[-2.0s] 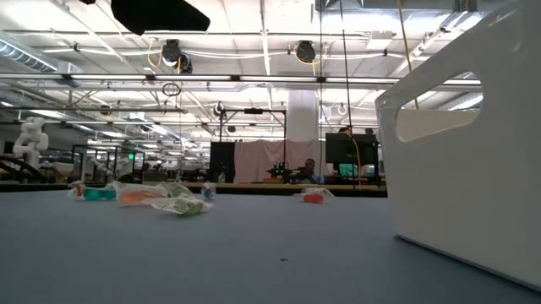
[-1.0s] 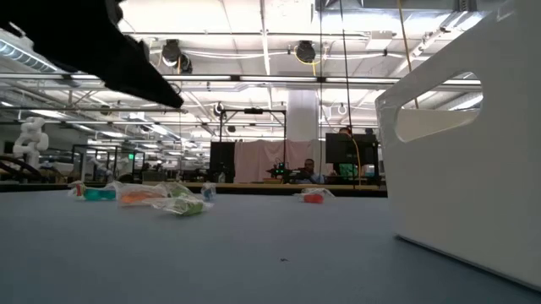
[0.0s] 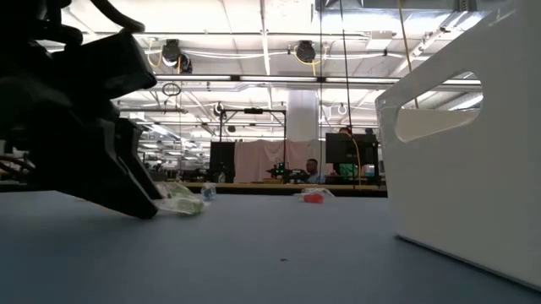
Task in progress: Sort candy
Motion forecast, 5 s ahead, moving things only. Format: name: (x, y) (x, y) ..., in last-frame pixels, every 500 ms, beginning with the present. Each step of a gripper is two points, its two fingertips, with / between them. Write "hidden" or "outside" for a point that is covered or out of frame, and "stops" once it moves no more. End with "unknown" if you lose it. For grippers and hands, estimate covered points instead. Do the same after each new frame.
green wrapped candy: (181, 205) (198, 193) (209, 58) (168, 131) (136, 209) (138, 208) (144, 204) (176, 72) (167, 33) (166, 30) hidden
robot's left gripper: (161, 205)/(152, 213) (173, 195)/(172, 196) (194, 30)/(194, 29) outside (122, 127)/(114, 125) (123, 205)/(78, 219) (112, 213)/(106, 215) (153, 61)/(151, 60) (153, 40)/(150, 39) (158, 44)/(155, 42) (164, 58)/(136, 41)
robot's right gripper: outside outside (305, 2)/(315, 9) outside (221, 26)/(250, 33) (217, 23)/(247, 32) (218, 22)/(247, 32) (202, 29)/(228, 30) (175, 70)/(198, 49) (166, 74)/(177, 64) (169, 73)/(177, 67)

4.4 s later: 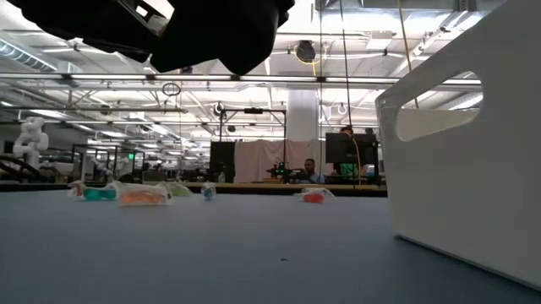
robot's left gripper: (158, 44)/(155, 42) (160, 58)/(141, 47) (156, 16)/outside (167, 4)/outside (169, 10)/outside (173, 17)/outside (173, 22)/outside (168, 34)/(151, 12) (151, 94)/(142, 85) (132, 130)/(121, 123) (128, 135)/(119, 130)
robot's right gripper: (165, 76)/(178, 65) (168, 72)/(175, 66) (190, 49)/(197, 45) outside outside outside outside outside outside outside outside

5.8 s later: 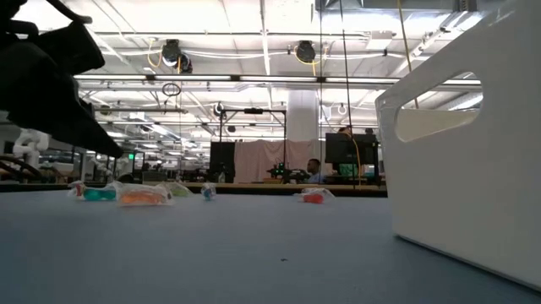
orange wrapped candy: (143, 196) (143, 196) (143, 196) (157, 176) (171, 155) hidden hidden hidden hidden (206, 14) hidden
robot's left gripper: (121, 153)/(115, 148) (117, 142)/(107, 139) (130, 179)/(130, 187) (142, 203)/(143, 207) (153, 185)/(153, 185) (200, 57)/(197, 56) (200, 5)/(195, 3) (199, 4)/(194, 3) (201, 6)/(196, 5) outside (187, 72)/(180, 73)
robot's right gripper: outside outside outside outside outside (260, 20)/(281, 35) outside/(224, 10) outside/(209, 16) (195, 1)/(201, 8) (218, 12)/(222, 18) (510, 21)/(502, 29)

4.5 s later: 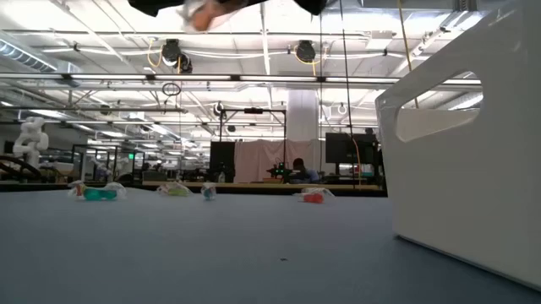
robot's left gripper: outside (187, 72)/(180, 73) (181, 95)/(178, 101) (171, 127)/(167, 139) (170, 130)/(166, 139) (166, 134)/(161, 146) (117, 157)/(107, 173) (102, 172)/(91, 189) (102, 177)/(99, 185) (107, 176)/(105, 189) (108, 189)/(107, 198)
robot's right gripper: (218, 12)/(222, 18) (510, 21)/(502, 29) outside outside outside outside outside outside outside outside outside

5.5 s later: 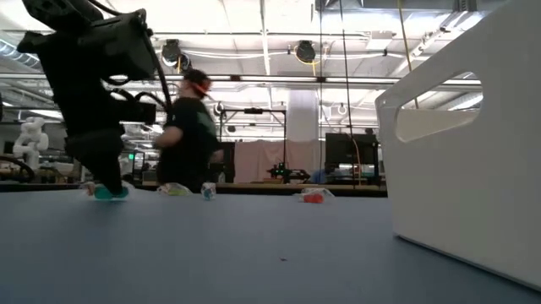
teal wrapped candy: (108, 191) (169, 83) (206, 19) hidden hidden hidden hidden hidden hidden hidden hidden
robot's left gripper: (118, 190)/(118, 191) (193, 106)/(193, 106) outside outside outside outside outside (223, 32)/(213, 17) (230, 58)/(225, 50) (230, 62)/(224, 54) (224, 106)/(228, 112)
robot's right gripper: outside (272, 29)/(281, 37) (224, 34)/(238, 42) outside outside outside outside outside outside outside outside

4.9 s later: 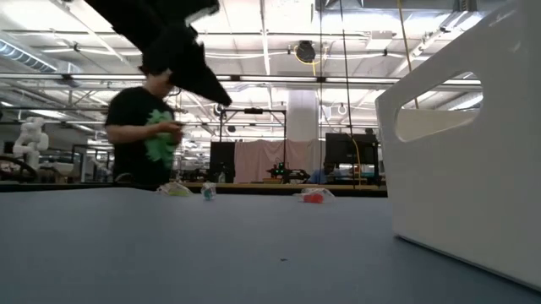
teal wrapped candy: (208, 192) (208, 192) (208, 192) (208, 192) (212, 191) (232, 154) (250, 72) (244, 25) (248, 12) (250, 9) (250, 15)
robot's left gripper: (227, 96)/(229, 101) (199, 144)/(211, 149) (194, 165)/(214, 167) (199, 187)/(220, 190) (205, 191)/(214, 194) (227, 179)/(229, 181) (243, 58)/(241, 55) (234, 30)/(230, 26) (239, 17)/(234, 12) (239, 15)/(234, 11) (240, 21)/(232, 7)
robot's right gripper: outside outside outside outside outside outside (328, 19)/(341, 31) (275, 36)/(298, 57) (253, 8)/(272, 33) (255, 20)/(265, 32) (257, 23)/(261, 28)

